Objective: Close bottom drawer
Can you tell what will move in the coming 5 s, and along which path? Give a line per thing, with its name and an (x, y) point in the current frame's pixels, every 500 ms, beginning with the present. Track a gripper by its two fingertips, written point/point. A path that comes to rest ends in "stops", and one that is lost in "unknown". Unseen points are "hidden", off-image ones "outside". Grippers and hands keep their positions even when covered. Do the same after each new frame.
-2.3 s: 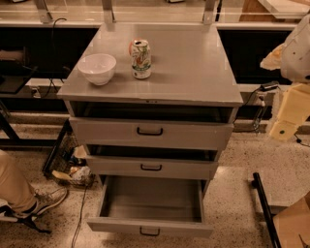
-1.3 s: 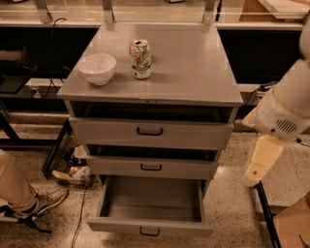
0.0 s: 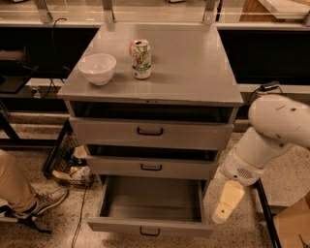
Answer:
robot gripper with yellow fingers: (218, 221)/(219, 170) (206, 228)/(210, 187) (194, 235)/(200, 203) (186, 239)/(193, 214) (184, 242)/(191, 217) (183, 244)/(189, 222) (184, 244)/(188, 227) (184, 245)/(186, 231) (183, 246)/(185, 233) (181, 244)/(184, 233) (181, 240)/(183, 230)

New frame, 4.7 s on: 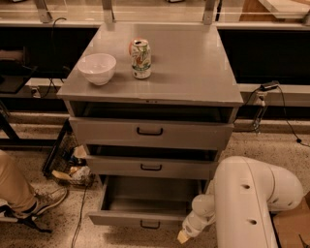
grey drawer with black handle: (152, 201) (152, 201) (152, 197) (152, 194) (152, 192) (153, 187) (153, 184) (153, 184) (153, 182) (153, 179) (153, 179)
robot gripper with yellow fingers: (181, 242)/(183, 231) (181, 239)/(183, 229) (181, 235)/(182, 226) (182, 228)/(179, 221) (183, 223)/(178, 217) (182, 219)/(176, 213) (180, 215)/(174, 209) (179, 214)/(174, 207) (178, 211)/(172, 204) (177, 208)/(172, 202) (178, 205)/(172, 198)

